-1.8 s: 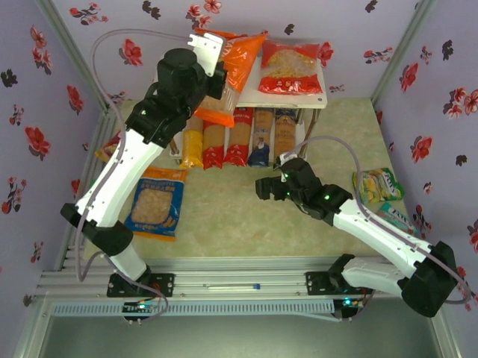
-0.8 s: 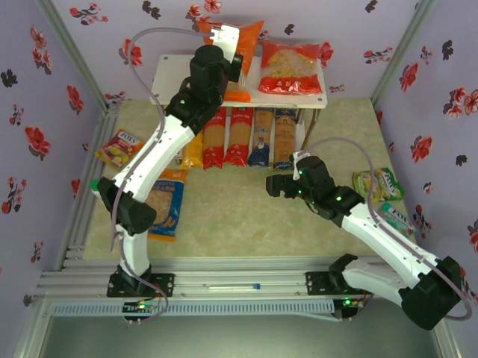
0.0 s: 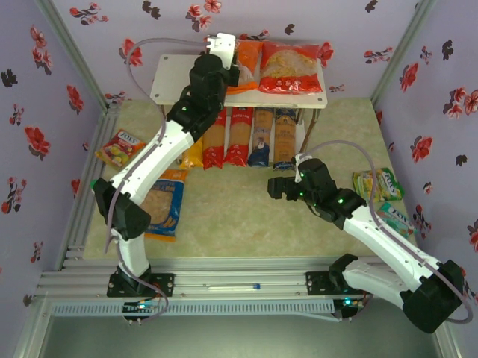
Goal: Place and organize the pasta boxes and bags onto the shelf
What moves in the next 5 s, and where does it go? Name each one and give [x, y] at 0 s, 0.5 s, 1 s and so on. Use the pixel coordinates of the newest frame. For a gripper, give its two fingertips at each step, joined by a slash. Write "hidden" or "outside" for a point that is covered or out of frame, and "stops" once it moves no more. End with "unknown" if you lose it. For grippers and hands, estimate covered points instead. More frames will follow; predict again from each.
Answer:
robot's left gripper: [219, 48]/[227, 49] [224, 74]/[225, 74] [206, 89]/[219, 92] [169, 118]/[182, 119] [161, 206]/[178, 205] [145, 219]/[168, 213] [145, 212]/[172, 206] [141, 208]/[168, 203] [144, 208]/[168, 205] [158, 204]/[158, 204] [157, 199]/[158, 199]

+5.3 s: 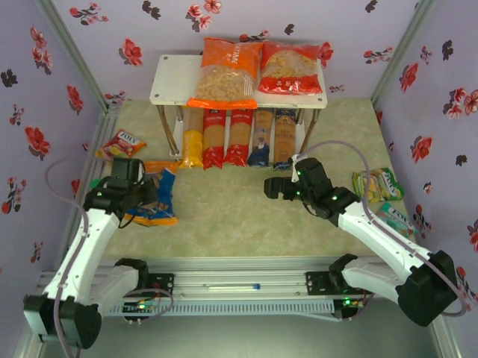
blue pasta bag: [150, 193] [133, 162] [125, 100] [148, 68] [173, 52] [182, 56] [180, 59] [179, 63] [176, 67] stops
robot's left gripper: [150, 191]/[151, 191] [130, 164]/[131, 163] [122, 103]/[123, 103] [142, 70]/[143, 70] [168, 54]/[169, 54] [178, 57]/[179, 57] [176, 60]/[177, 60] [171, 60]/[185, 59] [172, 71]/[194, 69] [174, 73]/[197, 71] [173, 80]/[196, 81]
robot's right gripper: [269, 183]/[294, 182] [268, 182]/[293, 182] [266, 179]/[290, 179] [264, 175]/[288, 175] [264, 175]/[288, 175] [266, 177]/[290, 177] [266, 180]/[291, 179] stops

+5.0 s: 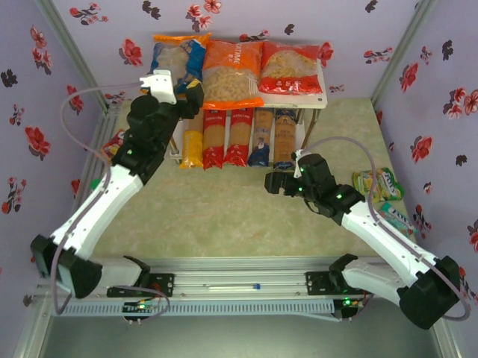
robot's left gripper: [173, 80]/[196, 81] [123, 127]/[156, 125] [113, 188]/[141, 177] [107, 191]/[133, 177] [106, 195]/[132, 181] [120, 176]/[146, 169] [130, 170]/[157, 168] stops
robot's right gripper: [270, 178]/[295, 178] [277, 175]/[303, 176] [293, 168]/[320, 172] [295, 167]/[323, 172] [296, 169]/[324, 174] [302, 164]/[330, 169] [338, 157]/[365, 166] [326, 167]/[351, 173] [325, 162]/[350, 168] stops

